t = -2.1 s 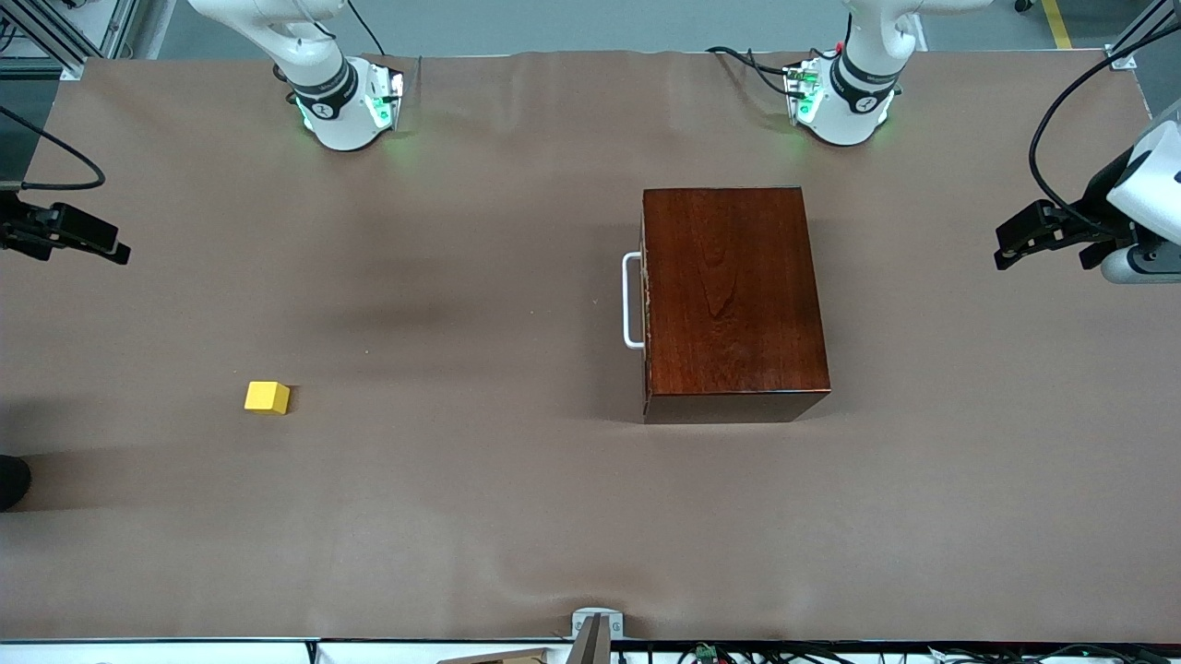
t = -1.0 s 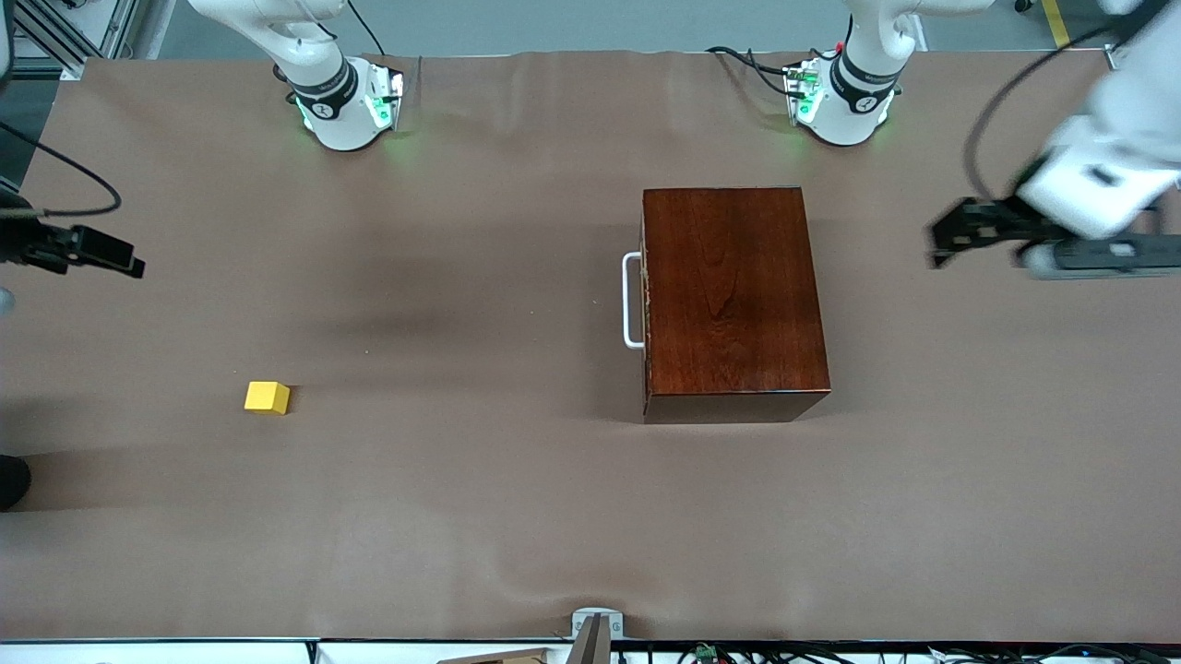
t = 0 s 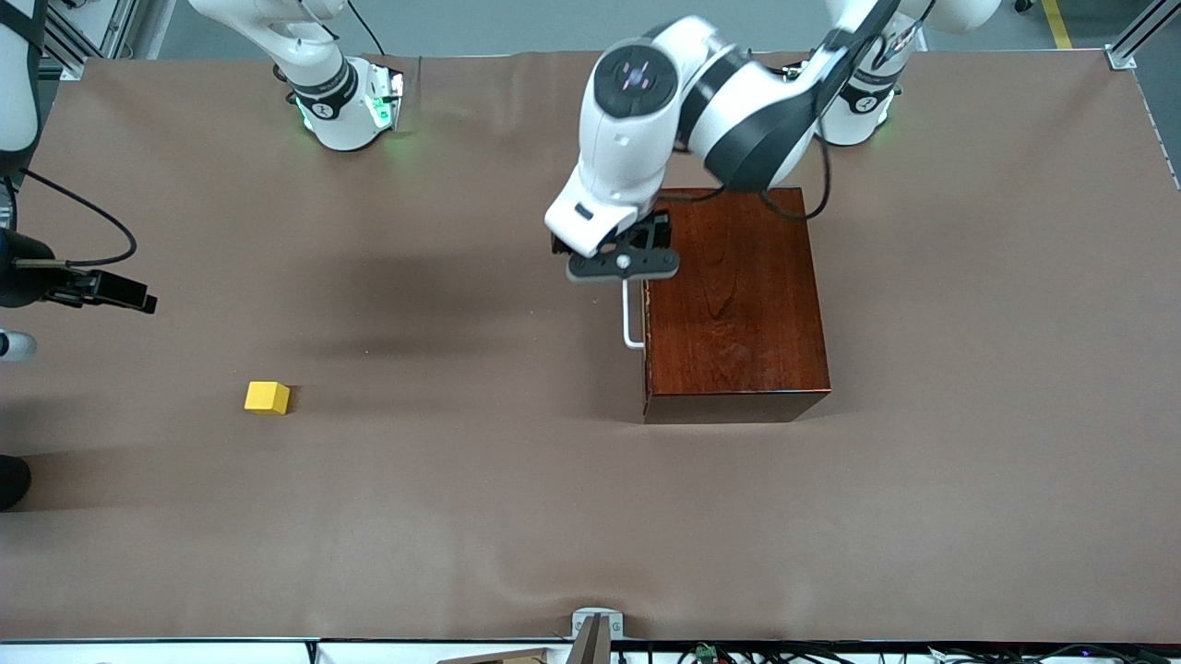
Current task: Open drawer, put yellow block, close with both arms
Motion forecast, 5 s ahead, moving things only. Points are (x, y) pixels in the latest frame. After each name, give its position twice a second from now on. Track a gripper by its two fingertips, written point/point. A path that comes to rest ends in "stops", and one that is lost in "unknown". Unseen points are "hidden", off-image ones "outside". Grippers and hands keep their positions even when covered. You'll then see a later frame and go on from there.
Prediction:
wooden drawer with white handle: (714, 301) (714, 301) (714, 301) (714, 301) (714, 301) (714, 301) (705, 301) (697, 301) (684, 301) (669, 301) (656, 301)
robot's left gripper: (575, 259)/(637, 255) (563, 281)/(619, 280) (571, 292)/(624, 291) (577, 299)/(629, 298) (578, 300)/(630, 300) (580, 300)/(630, 300) (579, 304)/(628, 303) (558, 305)/(609, 305) (542, 302)/(593, 303) (530, 300)/(581, 303) (517, 298)/(568, 303)
robot's right gripper: (84, 300)/(151, 306) (87, 306)/(152, 312) (93, 309)/(157, 315) (104, 315)/(168, 321) (115, 320)/(177, 326) (124, 328)/(185, 334) (130, 336)/(191, 342) (139, 342)/(198, 348) (147, 347)/(205, 353) (152, 354)/(209, 360) (156, 369)/(213, 375)

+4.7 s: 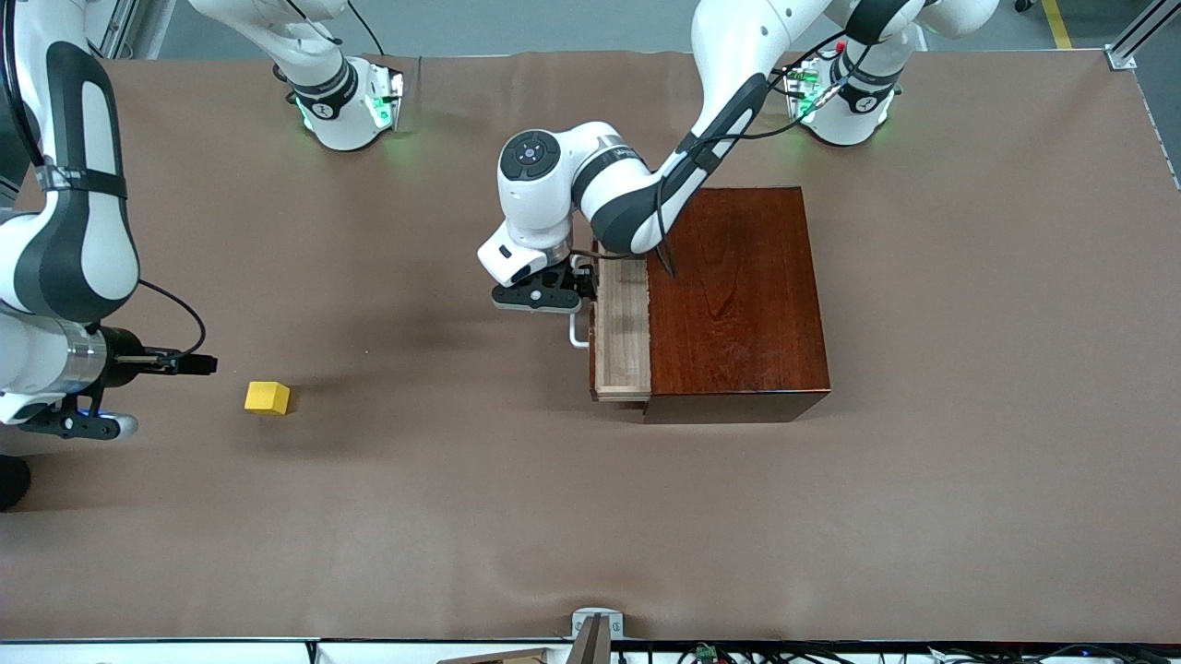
wooden drawer with white handle: (662, 301) (651, 301) (641, 301) (633, 301) stops
robot's left gripper: (524, 299)/(575, 303) (513, 298)/(564, 303) (502, 297)/(553, 303) (493, 295)/(545, 302) (492, 294)/(543, 301) (488, 286)/(541, 292) (484, 257)/(541, 262) (598, 249)/(666, 244) (796, 254)/(874, 257) (909, 253)/(986, 246) (974, 265)/(1051, 262)
robot's right gripper: (154, 358)/(211, 364) (152, 379)/(207, 386) (177, 397)/(229, 405) (199, 400)/(249, 407) (209, 403)/(258, 406) (216, 411)/(265, 408) (239, 408)/(286, 405) (241, 405)/(288, 399) (253, 406)/(280, 400) (246, 406)/(273, 394) (246, 399)/(275, 381)

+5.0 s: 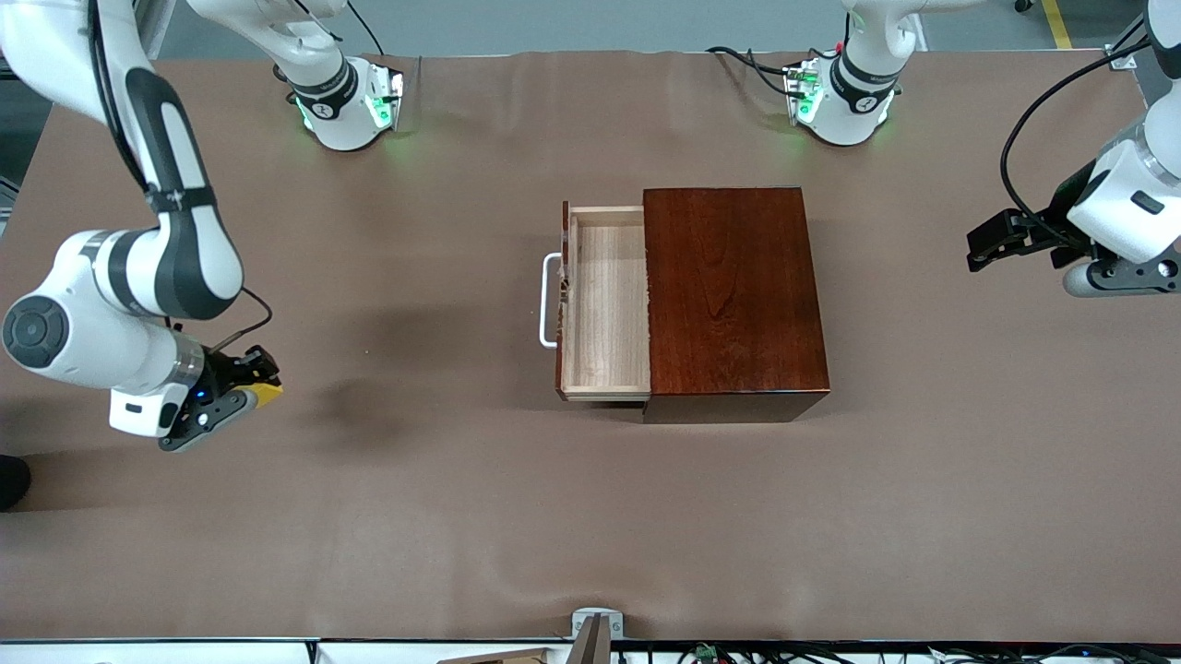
yellow block: (262, 384) (314, 358) hidden hidden hidden (586, 305) (595, 307) (604, 306) stops
robot's left gripper: (974, 265)/(1052, 262) (976, 271)/(1056, 274) (977, 276)/(1055, 272) (978, 278)/(1055, 274) (980, 278)/(1059, 275) (984, 278)/(1066, 278) (996, 279)/(1078, 286) (1004, 280)/(1086, 286) stops
robot's right gripper: (247, 399)/(275, 381) (296, 374)/(324, 352) (397, 353)/(420, 325) (504, 321)/(519, 290) (556, 316)/(562, 284) (594, 319)/(596, 289) (601, 326)/(602, 297) (612, 318)/(612, 290) (615, 323)/(614, 278) (614, 326)/(616, 277) (550, 330)/(573, 278)

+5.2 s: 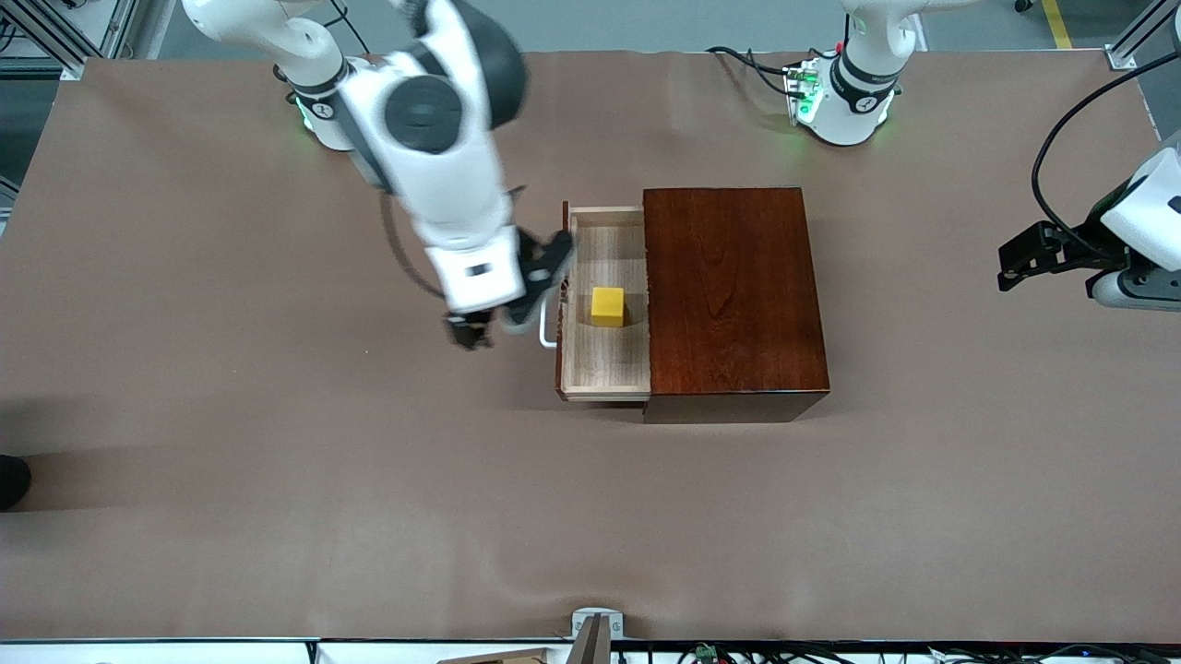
wooden drawer with white handle: (631, 301) (631, 301) (631, 301) (631, 301) (631, 301) (631, 301) (631, 301) (631, 301) (631, 301) (650, 301) (680, 301)
robot's left gripper: (1005, 285)/(1087, 291) (980, 286)/(1062, 296) (861, 266)/(938, 292) (675, 191)/(727, 239) (544, 212)/(566, 266) (535, 242)/(538, 292) (546, 265)/(542, 314) (552, 277)/(549, 325) (552, 276)/(550, 324) (571, 272)/(569, 322) (603, 273)/(603, 323)
robot's right gripper: (484, 342)/(519, 289) (267, 370)/(331, 325) (95, 344)/(171, 314) (41, 275)/(120, 259) (62, 251)/(134, 249) (53, 242)/(125, 245) (50, 248)/(123, 251) (51, 250)/(126, 253) (55, 251)/(130, 253) (57, 251)/(132, 253) (65, 252)/(141, 253)

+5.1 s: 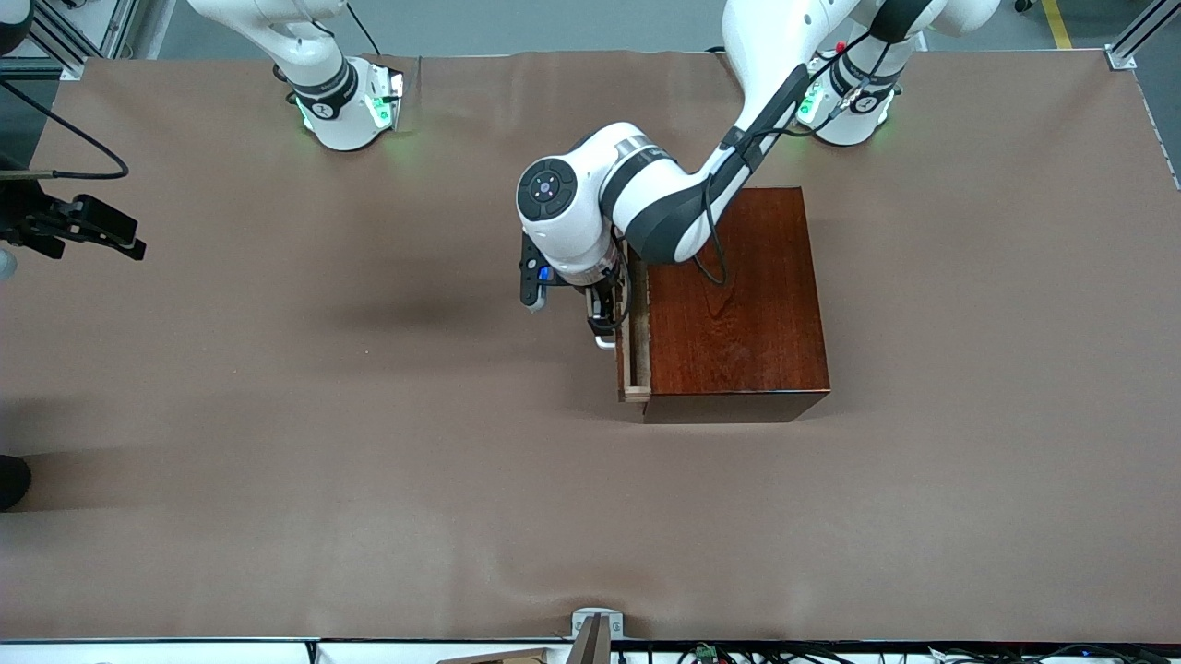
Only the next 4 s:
wooden drawer with white handle: (690, 301) (706, 301) stops
robot's left gripper: (610, 274)/(610, 324) (624, 275)/(625, 325) (639, 274)/(640, 325) (611, 282)/(621, 330) (582, 277)/(619, 317) (751, 298)/(826, 326) (954, 309)/(1043, 318) (1001, 300)/(1083, 302) (990, 256)/(1071, 258)

